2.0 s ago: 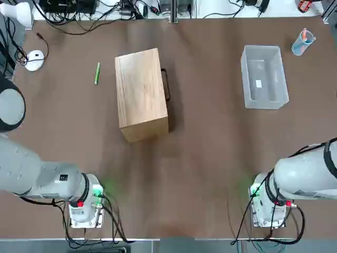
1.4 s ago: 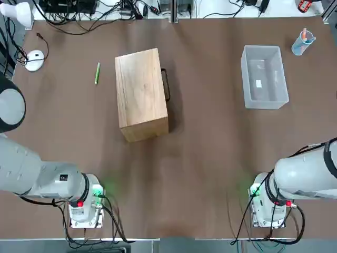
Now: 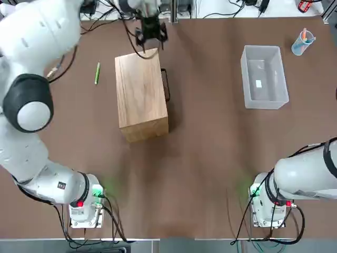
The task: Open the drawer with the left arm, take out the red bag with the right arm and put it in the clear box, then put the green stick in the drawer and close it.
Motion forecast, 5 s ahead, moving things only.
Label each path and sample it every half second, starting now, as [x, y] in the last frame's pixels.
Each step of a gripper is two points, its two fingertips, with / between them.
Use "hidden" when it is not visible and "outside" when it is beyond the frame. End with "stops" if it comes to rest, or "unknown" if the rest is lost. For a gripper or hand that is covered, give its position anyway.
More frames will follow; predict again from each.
wooden drawer with black handle: [148, 90] [148, 90] [148, 90] [148, 90] [148, 90] [149, 90] [154, 89] [161, 88] [167, 87] stops
red bag: hidden hidden hidden hidden hidden hidden hidden [167, 84] [172, 84] stops
left gripper: [144, 53]/[163, 50] [153, 64]/[171, 61] [162, 75]/[179, 73] [167, 85]/[182, 83] [167, 88]/[181, 86] [169, 88]/[180, 87] [173, 86]/[177, 86] [180, 86]/[183, 85] [187, 85]/[190, 84] stops
right gripper: outside outside outside outside outside outside outside outside [244, 19]/[262, 28] [235, 29]/[251, 39] [226, 39]/[240, 51]

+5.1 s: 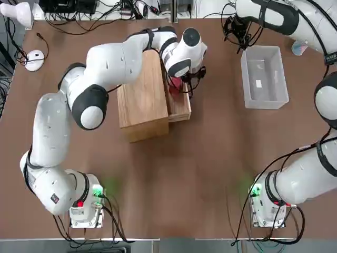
left gripper: [189, 84]/[192, 84] [188, 83]/[203, 80] [189, 85]/[203, 82] [189, 83]/[204, 81] [173, 69]/[189, 67] [144, 48]/[161, 46] [112, 43]/[129, 40] [93, 50]/[108, 48] [90, 62]/[103, 61] [92, 67]/[102, 67] [94, 72]/[100, 72]
right gripper: [224, 41]/[237, 53] [239, 32]/[251, 46] [244, 28]/[256, 43] [244, 28]/[256, 43] [230, 33]/[239, 49] [206, 41]/[211, 59] [185, 61]/[188, 79] [174, 74]/[175, 91] [172, 77]/[171, 92] stops

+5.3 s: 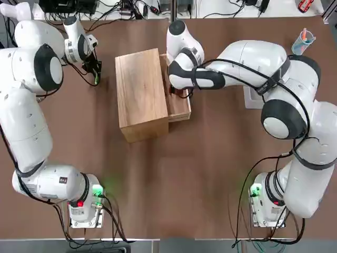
red bag: [175, 83] [172, 77] [194, 65] [222, 53] [239, 54] [248, 64] [258, 74] [260, 76] stops
green stick: [97, 73] [97, 64] [108, 54] [123, 43] [138, 47] [155, 60] [171, 73] [178, 83] stops
left gripper: [95, 75]/[100, 75] [95, 66]/[99, 66] [106, 55]/[110, 55] [121, 44]/[125, 43] [136, 47]/[140, 46] [152, 60]/[157, 60] [168, 73]/[173, 73] [163, 70]/[177, 68] [139, 48]/[157, 45] [117, 30]/[136, 24] outside
right gripper: [173, 79]/[172, 91] [171, 72]/[171, 84] [193, 59]/[195, 71] [219, 46]/[225, 58] [235, 47]/[244, 57] [244, 59]/[254, 64] [253, 70]/[265, 71] [251, 65]/[265, 66] [238, 57]/[249, 61] [224, 67]/[226, 71] [205, 76]/[205, 80]

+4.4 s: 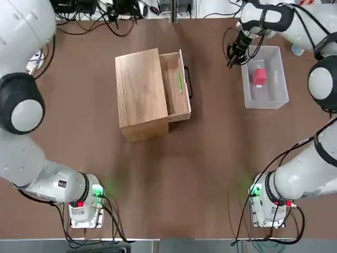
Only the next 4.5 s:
wooden drawer with black handle: [170, 87] [170, 87] [164, 88] [158, 89] [153, 89] [150, 90] stops
right gripper: [227, 65]/[230, 69] [208, 75]/[208, 79] [195, 80]/[195, 84] [182, 84]/[182, 88] [177, 84]/[177, 87] [182, 76]/[183, 79] [205, 59]/[206, 63] [244, 31]/[252, 37] [260, 15]/[275, 24] outside

